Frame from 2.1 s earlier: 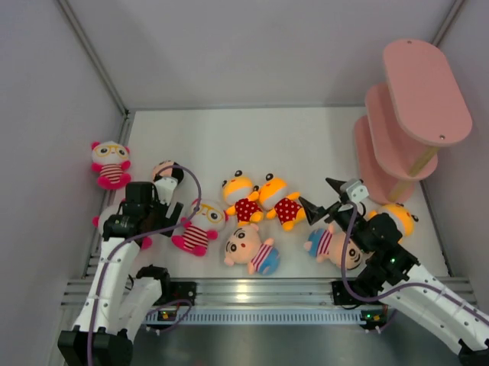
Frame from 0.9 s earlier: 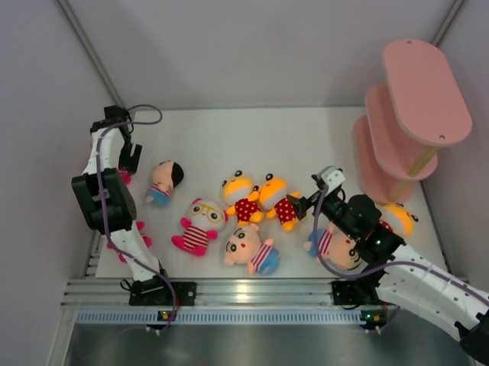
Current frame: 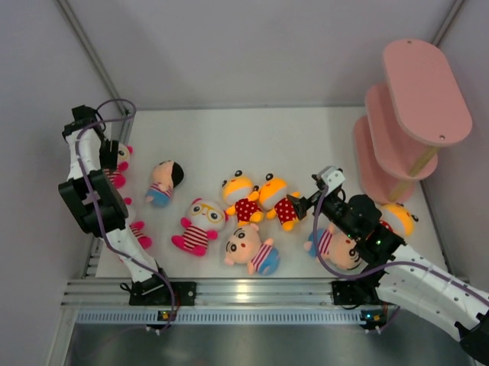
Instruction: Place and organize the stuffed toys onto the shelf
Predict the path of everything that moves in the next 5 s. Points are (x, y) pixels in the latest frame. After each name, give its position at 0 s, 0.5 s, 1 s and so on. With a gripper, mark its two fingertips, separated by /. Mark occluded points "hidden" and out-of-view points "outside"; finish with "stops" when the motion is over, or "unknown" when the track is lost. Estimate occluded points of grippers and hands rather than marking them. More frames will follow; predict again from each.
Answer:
pink and white striped panda plush: (112, 165) (112, 164) (115, 161) (150, 149) (191, 141) (191, 128) (176, 128) (171, 131) (183, 133) (180, 134) (204, 121)
robot's left gripper: (89, 173)/(111, 174) (92, 183)/(113, 183) (108, 178)/(109, 178) (126, 134)/(126, 134) (166, 141)/(166, 141) (171, 141)/(171, 141) (172, 140)/(172, 140) (173, 140)/(173, 140) (174, 141)/(174, 141) (174, 140)/(174, 141) (153, 133)/(176, 138)
robot's right gripper: (288, 194)/(312, 175) (288, 194)/(312, 175) (288, 194)/(312, 175) (244, 166)/(264, 135) (196, 199)/(209, 162) (182, 182)/(197, 158) (180, 164)/(193, 145) (186, 164)/(202, 135) (179, 161)/(187, 140) (178, 152)/(179, 151) (209, 133)/(210, 132)

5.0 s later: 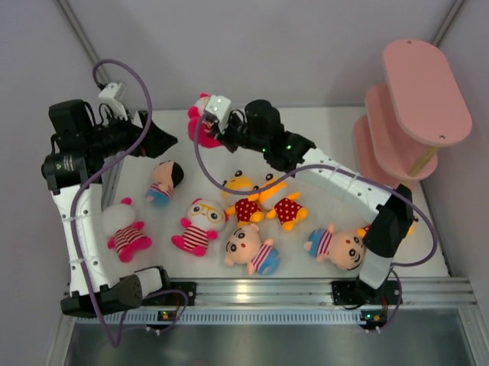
pink and white striped panda plush: (206, 120) (410, 21) (422, 42) (422, 47) (428, 50) stops
pink and white striped panda plush: (201, 226) (201, 226) (201, 226) (201, 226) (201, 226) (201, 226) (201, 226) (201, 226) (202, 225) (209, 212) (406, 72)
robot's left gripper: (153, 133)/(176, 138) (144, 135)/(169, 137) (141, 141)/(167, 142) (141, 142)/(167, 143) (142, 146)/(168, 147) (142, 146)/(168, 148) (128, 166)/(156, 165) (123, 194)/(152, 191) (125, 193)/(154, 190) stops
robot's right gripper: (209, 132)/(210, 131) (384, 33)/(386, 32) (396, 50)/(397, 50) (395, 54)/(396, 53) (404, 57)/(405, 56) (389, 60)/(426, 43) (239, 148)/(256, 117) (201, 252)/(203, 223) (193, 256)/(195, 235) (203, 228)/(203, 226) (384, 66)/(387, 65)

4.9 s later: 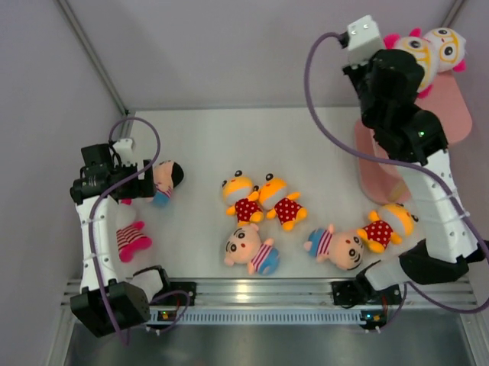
pink and white striped panda plush: (403, 70) (426, 85) (432, 86) stops
pink and white striped panda plush: (124, 230) (124, 230) (124, 230) (124, 230) (124, 231) (123, 227) (129, 193) (168, 131) (226, 132) (227, 134) (247, 110)
robot's left gripper: (127, 191)/(155, 189) (129, 191)/(157, 189) (129, 191)/(157, 189) (93, 210)/(122, 220) (98, 211)/(125, 210) (118, 221)/(118, 221) (109, 176)/(111, 176) (179, 106)/(181, 106) (223, 110)/(224, 111) (224, 110)/(225, 111) (220, 103)/(230, 116)
robot's right gripper: (372, 65)/(374, 64) (407, 81)/(410, 80) (390, 90)/(421, 77) (365, 86)/(405, 65) (308, 120)/(335, 95) (284, 143)/(305, 118) (263, 165)/(283, 137) (249, 186)/(266, 150) (227, 189)/(242, 151) (211, 179)/(223, 148) (226, 162)/(226, 160)

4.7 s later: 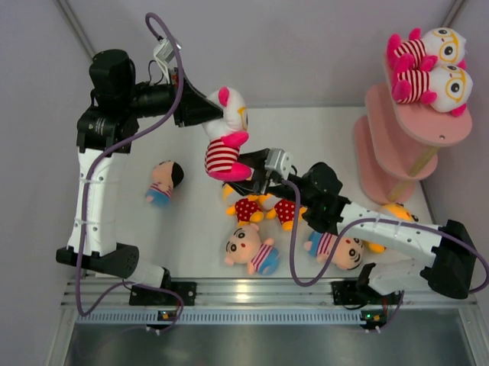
pink and white striped panda plush: (227, 133) (261, 95) (325, 100) (389, 106) (453, 111) stops
robot's left gripper: (224, 110)/(225, 111) (204, 96)/(224, 107) (185, 118)/(210, 130) (189, 122)/(213, 135) (191, 125)/(214, 138) (192, 126)/(215, 139) (193, 127)/(215, 140) (193, 128)/(216, 140) (191, 129)/(214, 142) (163, 150)/(188, 159) (135, 171)/(161, 173)
robot's right gripper: (215, 173)/(221, 157) (261, 121)/(263, 120) (421, 111)/(424, 111) (427, 129)/(430, 128) (426, 132)/(432, 130) (420, 134)/(443, 128) (416, 129)/(445, 121) (407, 126)/(445, 115) (392, 112)/(439, 98) (270, 175)/(277, 143) (271, 274)/(262, 246)

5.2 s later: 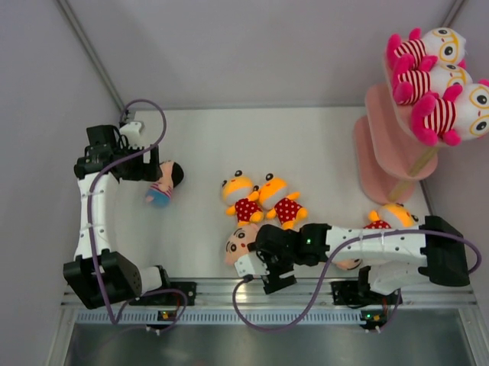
boy doll with blue shorts: (251, 249) (249, 247) (277, 200) (305, 153) (306, 128) (261, 138) (246, 146) (248, 148) (253, 139) (253, 137) (264, 130)
robot's left gripper: (135, 172)/(161, 174) (136, 172)/(162, 174) (137, 172)/(163, 174) (141, 174)/(165, 176) (189, 141)/(209, 154) (233, 137)/(246, 157) (233, 138)/(244, 154) (244, 150)/(244, 151) (245, 142)/(245, 142) (248, 141)/(248, 141) (226, 122)/(245, 139)
robot's right gripper: (276, 281)/(265, 254) (267, 259)/(264, 252) (233, 213)/(233, 212) (312, 128)/(312, 127) (301, 132)/(302, 132) (257, 152)/(257, 151) (251, 159)/(251, 158) (250, 160)/(250, 159) (262, 181)/(275, 161) (256, 169)/(269, 150) (267, 144)/(268, 143)

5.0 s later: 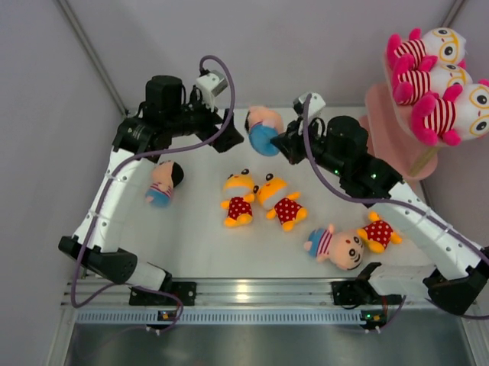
boy doll with blue shorts: (264, 130) (355, 102) (391, 98) (396, 99) stops
boy doll with blue shorts: (335, 247) (335, 247) (335, 247) (335, 247) (335, 247) (335, 247) (335, 247) (335, 245) (324, 228) (315, 180) (359, 152)
orange plush in red polka-dot outfit: (280, 202) (280, 202) (280, 202) (280, 202) (280, 202) (280, 202) (280, 202) (280, 202) (277, 200) (269, 196) (270, 198)
robot's left gripper: (222, 120)/(242, 138) (190, 127)/(216, 143) (190, 128)/(216, 144) (192, 129)/(217, 145) (192, 130)/(217, 146) (189, 136)/(213, 151) (162, 157)/(188, 170) (165, 157)/(190, 170) stops
robot's right gripper: (273, 138)/(274, 137) (342, 109)/(343, 109) (375, 102)/(376, 102) (378, 102)/(379, 102) (367, 110)/(384, 103) (313, 139)/(334, 133) (295, 230)/(313, 227) (306, 245)/(327, 243) (318, 236)/(319, 236) (302, 162)/(303, 162) (364, 129)/(365, 128)

